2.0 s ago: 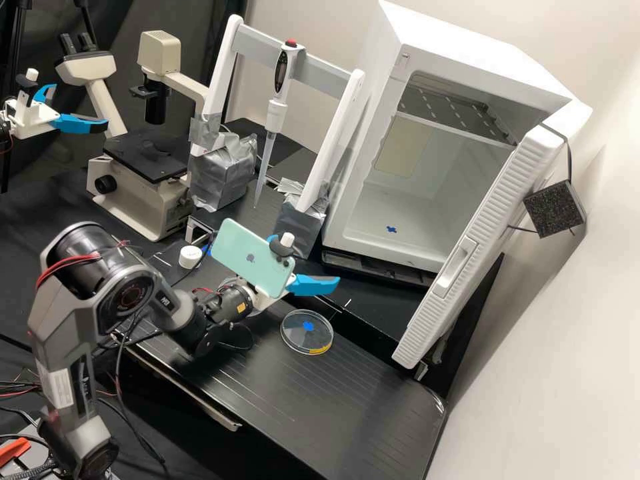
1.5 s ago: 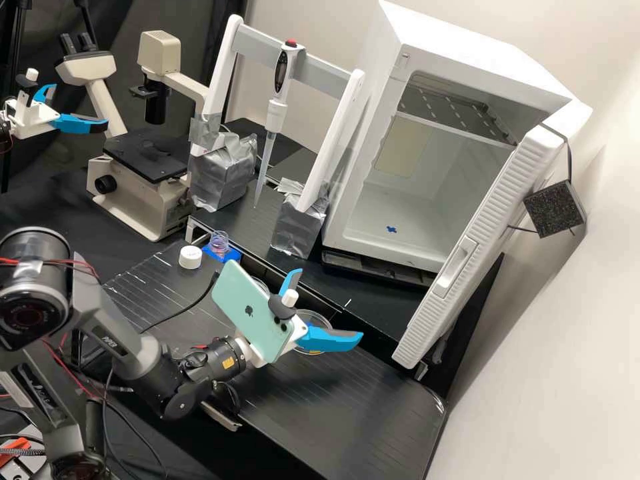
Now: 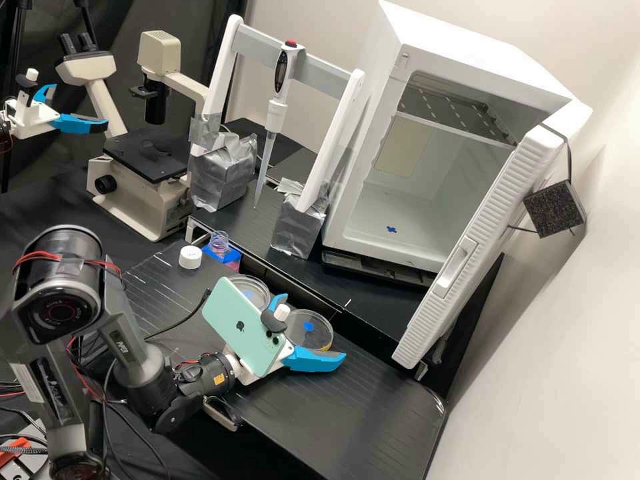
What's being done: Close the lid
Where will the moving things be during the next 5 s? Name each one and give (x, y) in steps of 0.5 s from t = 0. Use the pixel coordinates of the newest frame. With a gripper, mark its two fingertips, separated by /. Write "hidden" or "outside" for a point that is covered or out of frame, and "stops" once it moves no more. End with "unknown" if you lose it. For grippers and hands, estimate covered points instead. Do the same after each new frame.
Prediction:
clear petri dish lid with blue and yellow tape: (307, 331) (309, 332) (311, 333) (313, 334) (313, 334) (314, 334) (315, 335) (319, 337) (320, 337) (314, 331) (314, 331)
robot's right gripper: (335, 360)/(282, 302) (340, 366)/(289, 307) (342, 365)/(292, 307) (342, 367)/(293, 308) (341, 365)/(293, 306) (341, 367)/(294, 308) (337, 354)/(305, 315) (337, 354)/(305, 315) (337, 354)/(305, 315) (316, 325)/(278, 293) (317, 333)/(258, 286)

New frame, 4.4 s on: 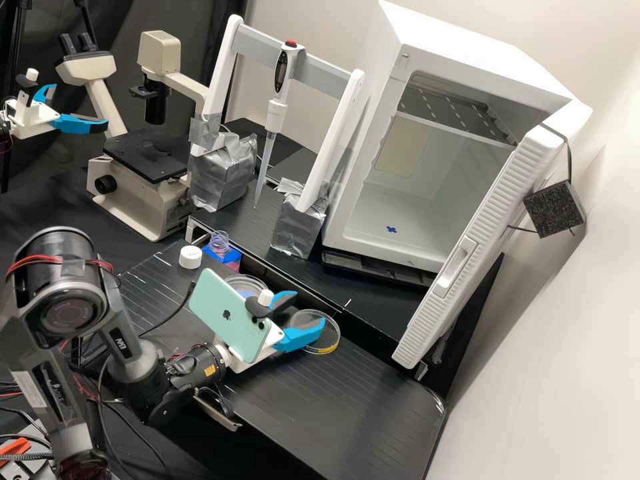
robot's right gripper: (326, 335)/(290, 299) (317, 333)/(258, 286) (325, 348)/(270, 293) (339, 392)/(292, 319) (334, 380)/(283, 313) (328, 357)/(272, 298) (333, 365)/(279, 305) (334, 361)/(278, 306) (332, 348)/(294, 312) stops

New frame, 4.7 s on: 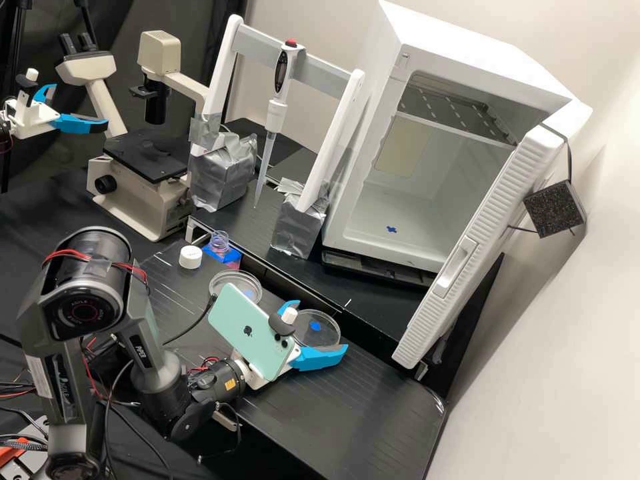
clear petri dish lid with blue and yellow tape: (315, 331) (302, 314) (290, 297) (272, 292) (254, 289) (236, 286) (233, 286) (235, 285) (238, 284) (242, 284) (243, 285)
robot's right gripper: (334, 350)/(297, 313) (336, 351)/(299, 314) (322, 340)/(285, 299) (270, 266)/(221, 244) (259, 277)/(210, 260) (257, 290)/(208, 274) (260, 294)/(211, 276) (260, 290)/(211, 272) (265, 290)/(217, 271) (278, 301)/(207, 272) (283, 308)/(212, 276)

